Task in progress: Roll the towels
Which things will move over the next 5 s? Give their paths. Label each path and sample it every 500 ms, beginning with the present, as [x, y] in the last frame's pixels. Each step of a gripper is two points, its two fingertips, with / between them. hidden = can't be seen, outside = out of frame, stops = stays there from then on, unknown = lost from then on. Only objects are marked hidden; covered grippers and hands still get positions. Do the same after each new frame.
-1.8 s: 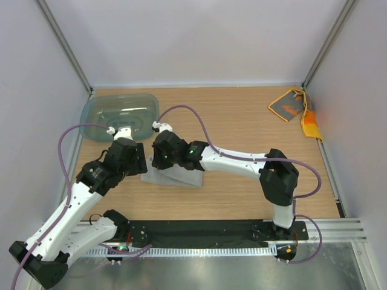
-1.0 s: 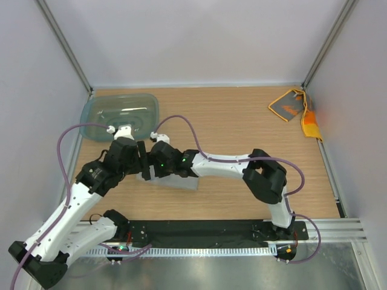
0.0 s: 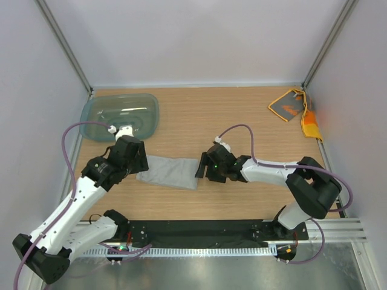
grey towel: [169, 172] [171, 173] [181, 176] [192, 179] stops
robot's left gripper: [130, 165]/[145, 162] [129, 165]/[144, 162] [154, 167]/[167, 167] [167, 174]/[178, 173] [175, 173]/[175, 173] [165, 171]/[170, 171] [166, 169]/[166, 169] [166, 178]/[166, 178] [165, 182]/[165, 182] [161, 180]/[161, 180] [175, 169]/[188, 171]
robot's right gripper: [196, 176]/[210, 179] [197, 181]/[197, 181] [218, 184]/[218, 184] [223, 188]/[223, 188] [223, 189]/[223, 189] [212, 188]/[227, 187] [211, 176]/[212, 176] [192, 179]/[192, 179] [188, 180]/[191, 180] [190, 171]/[202, 168] [213, 164]/[229, 164]

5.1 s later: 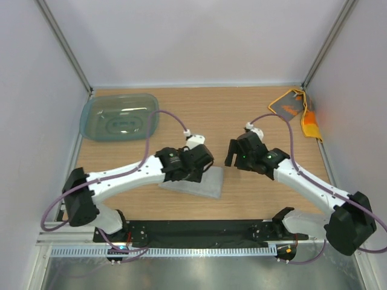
grey towel: [192, 179] [193, 179] [193, 179] [193, 179] [193, 179] [193, 179] [193, 180] [191, 181] [185, 182] [182, 183] [181, 183]
robot's left gripper: [186, 172]/[198, 175] [216, 192]/[225, 197] [216, 196]/[224, 201] [216, 195]/[223, 199] [215, 193]/[223, 197] [216, 192]/[223, 196] [217, 195]/[223, 198] [218, 197]/[219, 197] [209, 201]/[209, 201] [207, 202]/[207, 202] [205, 202]/[205, 203]
robot's right gripper: [226, 161]/[243, 165] [253, 159]/[271, 169] [262, 158]/[280, 170] [266, 154]/[283, 166] [262, 149]/[280, 160] [260, 150]/[278, 161] [258, 151]/[276, 161] [255, 152]/[272, 162] [224, 175]/[240, 182] [214, 175]/[223, 180] [214, 178]/[220, 182]

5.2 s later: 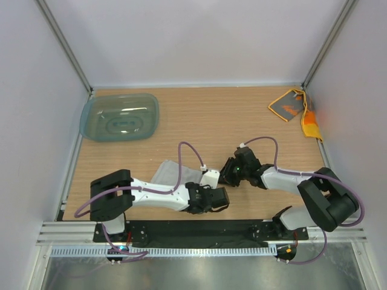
grey towel: [181, 183] [183, 182] [184, 181] [183, 182] [181, 183] [178, 183] [176, 183] [175, 183] [172, 184] stops
robot's left gripper: [205, 202]/[205, 202] [204, 201]/[204, 201] [203, 201]/[203, 201] [198, 197]/[199, 197] [189, 194]/[190, 194] [184, 197]/[184, 197] [183, 199]/[183, 199] [183, 199]/[183, 199] [177, 200]/[177, 200] [162, 205]/[166, 203] [158, 193]/[165, 191]
robot's right gripper: [214, 179]/[218, 181] [218, 181]/[218, 182] [225, 172]/[234, 175] [222, 164]/[229, 167] [216, 166]/[220, 167] [198, 178]/[201, 179] [192, 183]/[195, 183] [191, 185]/[194, 186] [188, 186]/[190, 187] [185, 186]/[187, 186] [185, 185]/[187, 185]

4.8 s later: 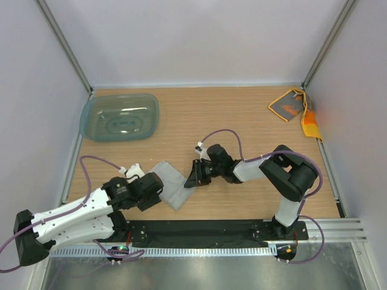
grey towel: [170, 185] [170, 182] [164, 176] [164, 176] [164, 176] [164, 176] [164, 176] [164, 176] [173, 179] [185, 183] [185, 183]
robot's left gripper: [153, 203]/[160, 199] [175, 184]/[184, 184] [176, 190]/[185, 190] [177, 189]/[187, 189] [178, 186]/[187, 187] [175, 189]/[184, 190] [174, 191]/[181, 192] [176, 191]/[177, 191] [192, 195]/[193, 195] [199, 193]/[200, 193] [201, 191]/[202, 190]
robot's right gripper: [185, 185]/[187, 185] [182, 179]/[184, 179] [178, 170]/[180, 170] [179, 170]/[181, 170] [179, 170]/[181, 170] [179, 171]/[181, 171] [180, 166]/[182, 166] [188, 160]/[191, 160] [210, 148]/[213, 148] [218, 158]/[222, 159] [214, 169]/[220, 170]

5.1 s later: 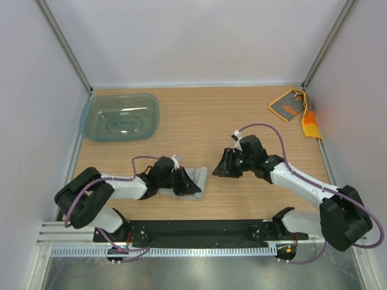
grey towel: [184, 183] [182, 184] [179, 186] [180, 186] [184, 186] [194, 184] [203, 182] stops
robot's left gripper: [200, 190]/[200, 190] [195, 191]/[196, 190] [195, 191]/[195, 190] [196, 191]/[196, 190] [197, 192]/[198, 190] [204, 191]/[207, 189] [207, 196]/[211, 195] [208, 197]/[213, 197] [209, 196]/[216, 196] [209, 195]/[215, 195] [215, 193]/[215, 193]
robot's right gripper: [213, 173]/[218, 174] [202, 181]/[208, 182] [194, 183]/[200, 184] [187, 183]/[191, 184] [193, 183]/[195, 184] [212, 179]/[216, 180] stops

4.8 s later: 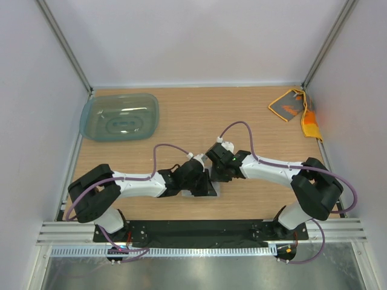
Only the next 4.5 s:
robot's left gripper: [214, 193]/[216, 193] [209, 196]/[209, 196] [206, 196]/[206, 196] [202, 192]/[202, 192] [200, 193]/[200, 193] [199, 193]/[199, 193] [190, 193]/[192, 193] [194, 189]/[198, 190] [198, 191]/[209, 195] [202, 191]/[212, 194]
robot's right gripper: [213, 180]/[216, 180] [209, 179]/[220, 180] [202, 168]/[219, 170] [205, 183]/[217, 185] [204, 178]/[212, 181] [204, 180]/[206, 181] [208, 177]/[210, 178] [208, 180]/[211, 180] [207, 181]/[210, 182] [206, 183]/[209, 184]

